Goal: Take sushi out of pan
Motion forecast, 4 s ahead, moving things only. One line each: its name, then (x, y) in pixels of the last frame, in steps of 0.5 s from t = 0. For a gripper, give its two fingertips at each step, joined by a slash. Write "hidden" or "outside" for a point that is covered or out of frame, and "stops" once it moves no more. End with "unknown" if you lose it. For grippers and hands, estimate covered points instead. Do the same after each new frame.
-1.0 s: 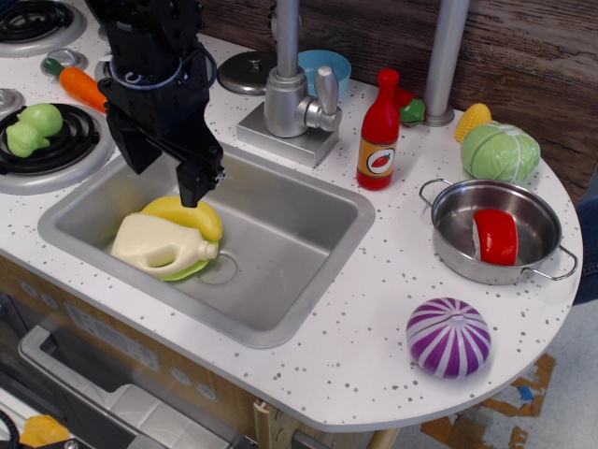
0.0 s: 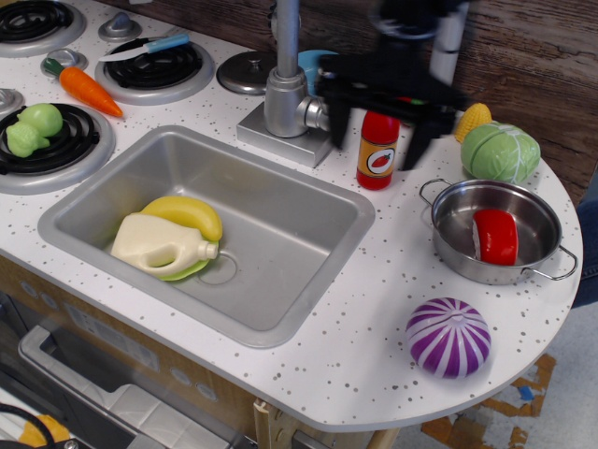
red and white sushi: (495, 238) (495, 238) (495, 238) (495, 238) (491, 238) (481, 231) (462, 191) (415, 218) (392, 249)
black robot gripper: (337, 148)/(406, 169) (418, 177)/(490, 191) (461, 205)/(531, 217) (457, 222)/(523, 236) (464, 240)/(517, 253) (454, 230)/(509, 242) (432, 190)/(489, 203) (384, 219)/(444, 235) (358, 251)/(425, 268)

